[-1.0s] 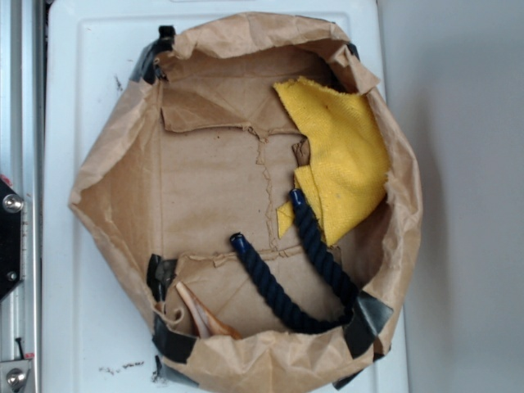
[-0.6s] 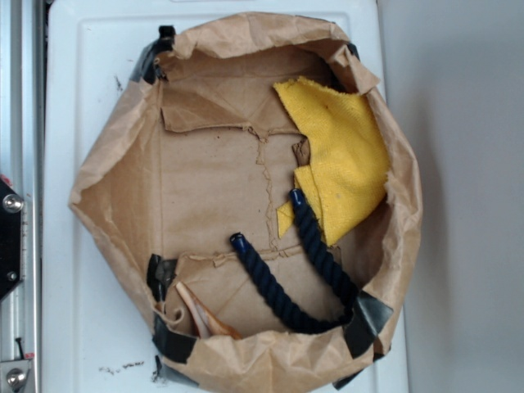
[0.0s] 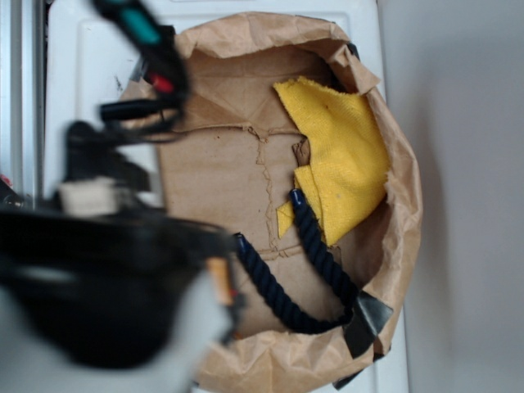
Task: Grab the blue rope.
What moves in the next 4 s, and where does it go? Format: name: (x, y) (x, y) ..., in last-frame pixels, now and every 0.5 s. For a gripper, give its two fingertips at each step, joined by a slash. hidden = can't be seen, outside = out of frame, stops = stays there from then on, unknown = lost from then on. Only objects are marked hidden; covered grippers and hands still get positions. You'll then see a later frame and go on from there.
black robot gripper: (135, 221)/(135, 327) (249, 203)/(245, 300) (264, 174)/(260, 264) (279, 145)/(275, 228) (260, 196)/(250, 274) (256, 241)/(239, 308) (276, 258)/(262, 319) (287, 262)/(276, 319) (297, 266)/(291, 319)

